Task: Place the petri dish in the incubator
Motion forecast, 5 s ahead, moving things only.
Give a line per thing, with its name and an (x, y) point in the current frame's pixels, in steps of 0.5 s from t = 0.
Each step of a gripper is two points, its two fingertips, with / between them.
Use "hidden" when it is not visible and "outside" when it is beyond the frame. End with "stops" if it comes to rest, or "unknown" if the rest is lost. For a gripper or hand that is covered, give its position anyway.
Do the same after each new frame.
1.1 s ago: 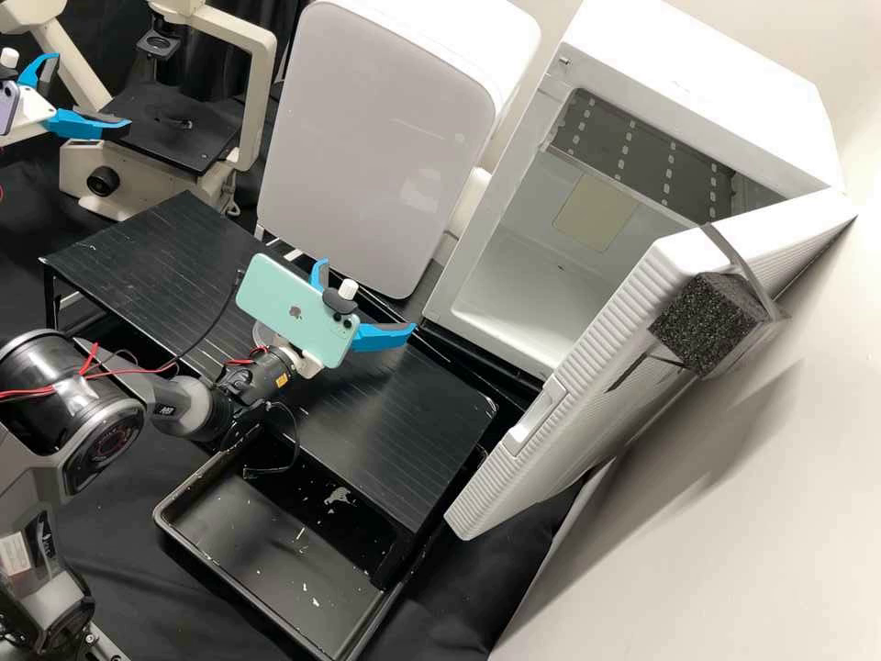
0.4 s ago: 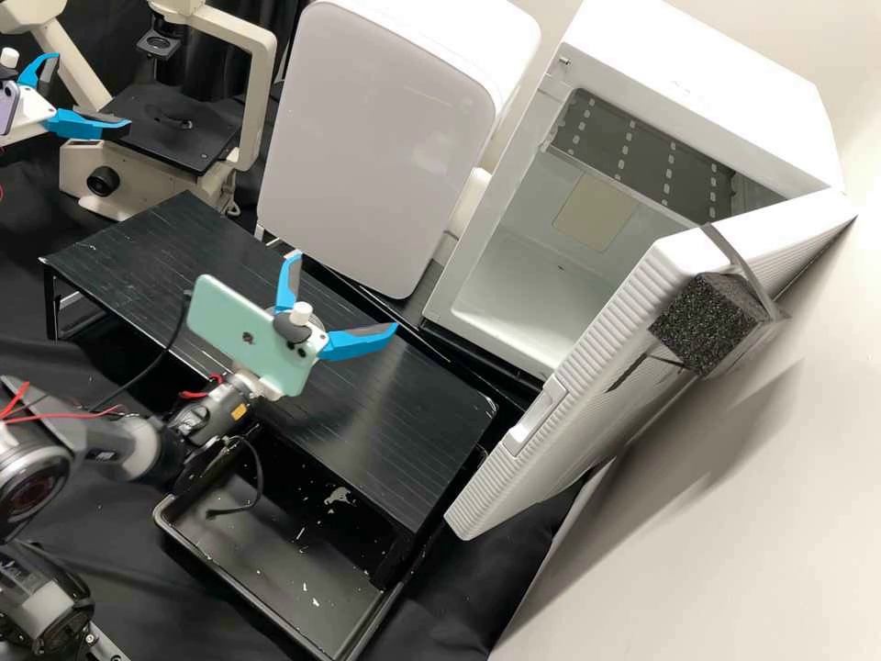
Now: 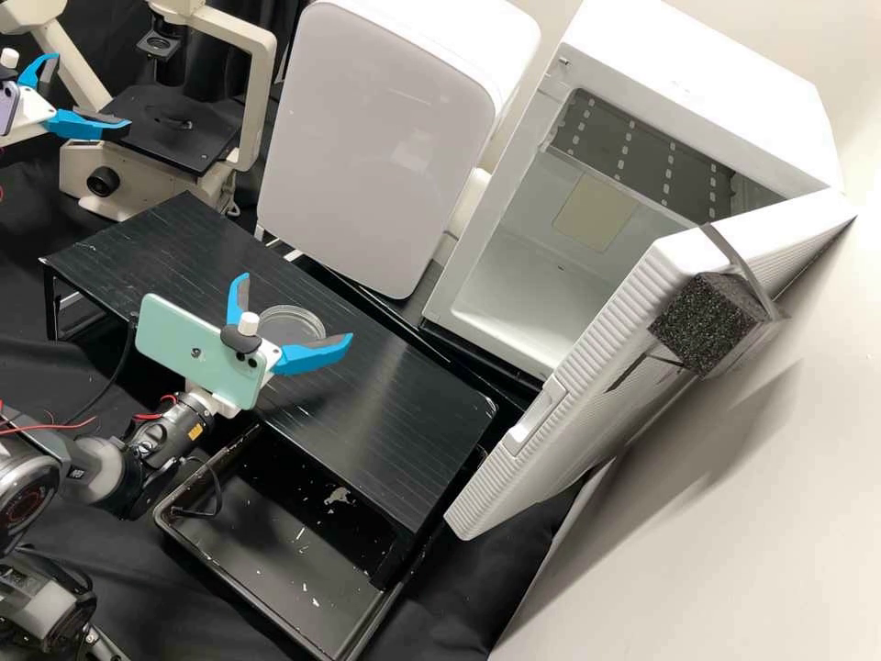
clear petri dish: (289, 336) (289, 336) (289, 336) (289, 336) (293, 337) (317, 340) (374, 348) (427, 345) (477, 334) (528, 323) (535, 326)
right gripper with blue fingers: (248, 274)/(352, 333) (257, 295)/(355, 357) (252, 300)/(350, 361) (257, 299)/(350, 358) (263, 301)/(344, 350) (291, 303)/(362, 351) (352, 308)/(418, 365) (407, 304)/(470, 365) (458, 294)/(520, 355) (510, 284)/(570, 345) (522, 288)/(578, 347)

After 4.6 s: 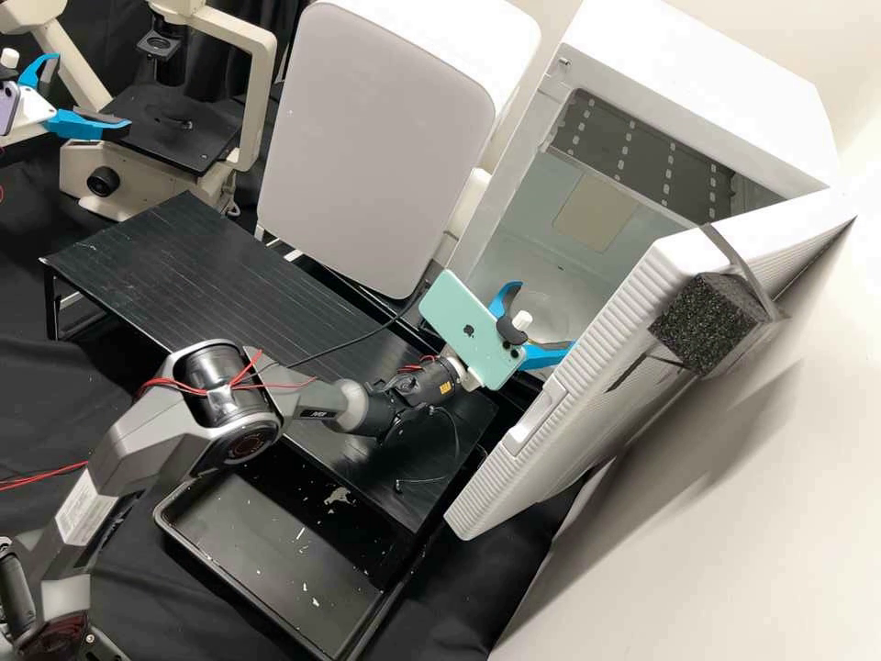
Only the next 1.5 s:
right gripper with blue fingers: (520, 282)/(580, 343) (523, 289)/(577, 348) (514, 286)/(573, 353) (498, 285)/(564, 364)

